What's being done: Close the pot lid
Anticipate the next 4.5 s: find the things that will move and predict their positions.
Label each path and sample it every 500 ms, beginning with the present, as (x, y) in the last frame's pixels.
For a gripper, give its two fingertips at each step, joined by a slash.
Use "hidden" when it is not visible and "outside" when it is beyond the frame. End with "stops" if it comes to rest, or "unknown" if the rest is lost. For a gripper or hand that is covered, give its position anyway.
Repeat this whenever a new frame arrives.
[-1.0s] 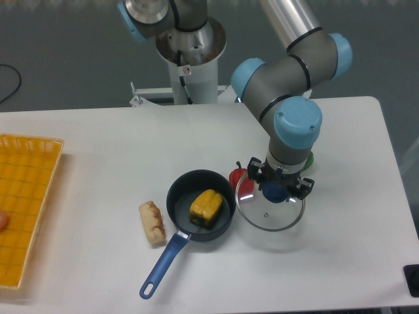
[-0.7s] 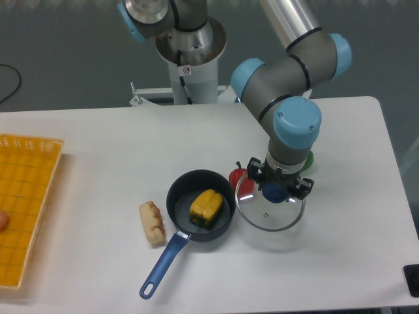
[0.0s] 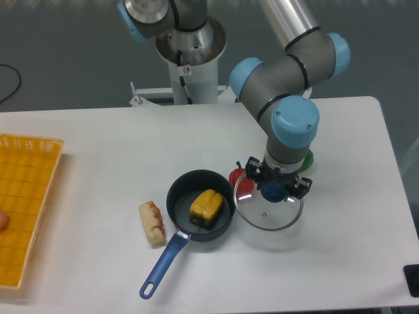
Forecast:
glass pot lid with blue knob: (269, 201) (254, 203) (226, 205) (211, 204) (205, 203) stops
gripper: (283, 196)/(264, 189) (268, 199)/(248, 191) (240, 200)/(220, 192) (219, 200)/(201, 191) (216, 198)/(198, 189) (212, 200)/(194, 190) (212, 200)/(193, 191) (213, 202)/(194, 192) (223, 202)/(191, 186) (246, 195)/(212, 181)

